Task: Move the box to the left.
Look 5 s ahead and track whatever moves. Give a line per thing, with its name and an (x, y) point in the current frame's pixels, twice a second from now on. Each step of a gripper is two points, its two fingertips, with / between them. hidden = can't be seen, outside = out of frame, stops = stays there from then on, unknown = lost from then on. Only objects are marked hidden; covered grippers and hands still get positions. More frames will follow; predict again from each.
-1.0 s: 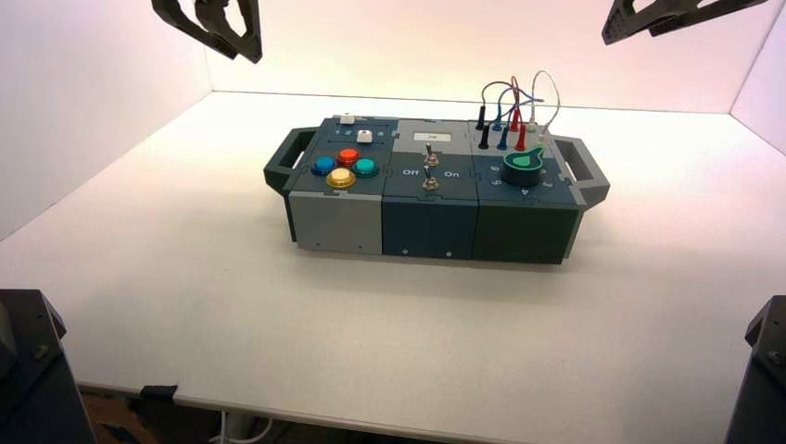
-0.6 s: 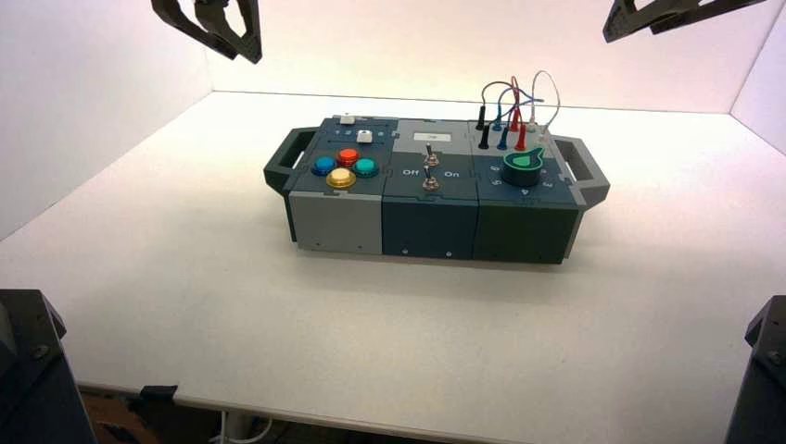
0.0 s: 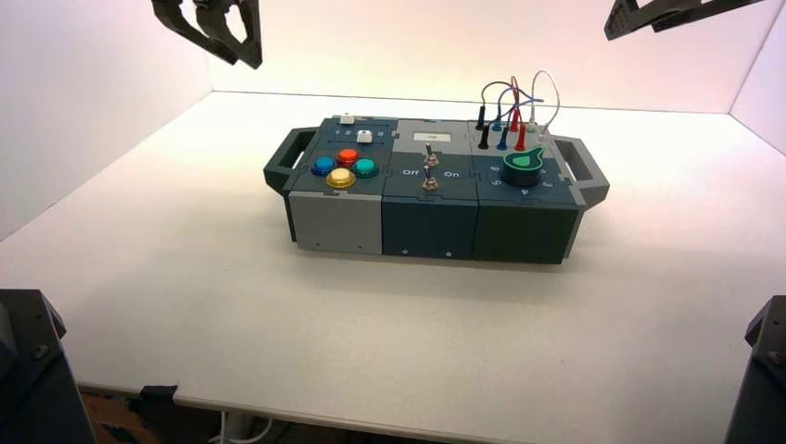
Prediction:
control box with buttons and wires: (435, 188) (435, 188) (435, 188) (435, 188) (435, 188) (405, 186) (367, 183) (329, 181) (301, 180) (293, 182) (293, 182)
left gripper: (233, 64)/(257, 69) (233, 85)/(255, 90) (253, 78)/(267, 78) (251, 119)/(261, 119) (249, 159)/(255, 159) (226, 164)/(233, 164) (199, 159)/(206, 159) (172, 155)/(179, 155) (140, 137)/(146, 137) (139, 85)/(145, 85) (187, 17)/(193, 17)
right gripper: (608, 39)/(605, 32) (619, 38)/(617, 31) (666, 44)/(663, 38) (641, 107)/(638, 102) (616, 169)/(612, 166) (579, 180)/(574, 177) (538, 178)/(533, 175) (497, 176)/(492, 173) (468, 174)/(464, 172) (470, 130)/(465, 127) (491, 23)/(486, 20)

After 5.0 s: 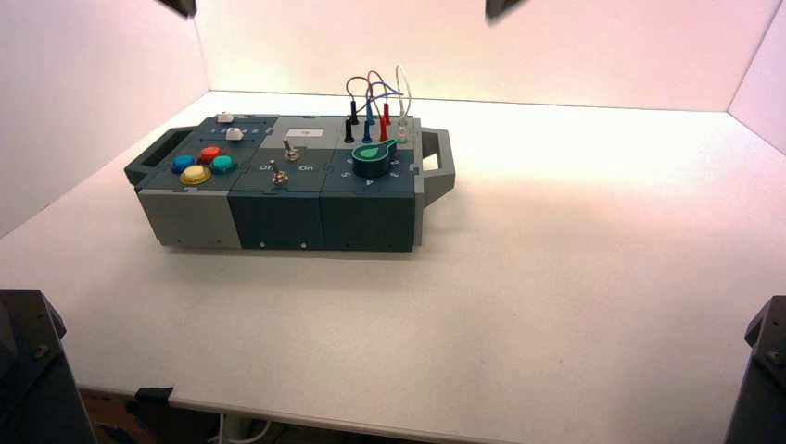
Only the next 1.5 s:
left gripper: (187, 17)/(193, 17) (217, 9)/(252, 9) (231, 34)/(265, 38) (233, 55)/(267, 61)
right gripper: (491, 23)/(486, 20) outside (529, 17)/(524, 10) (534, 48)/(528, 39)

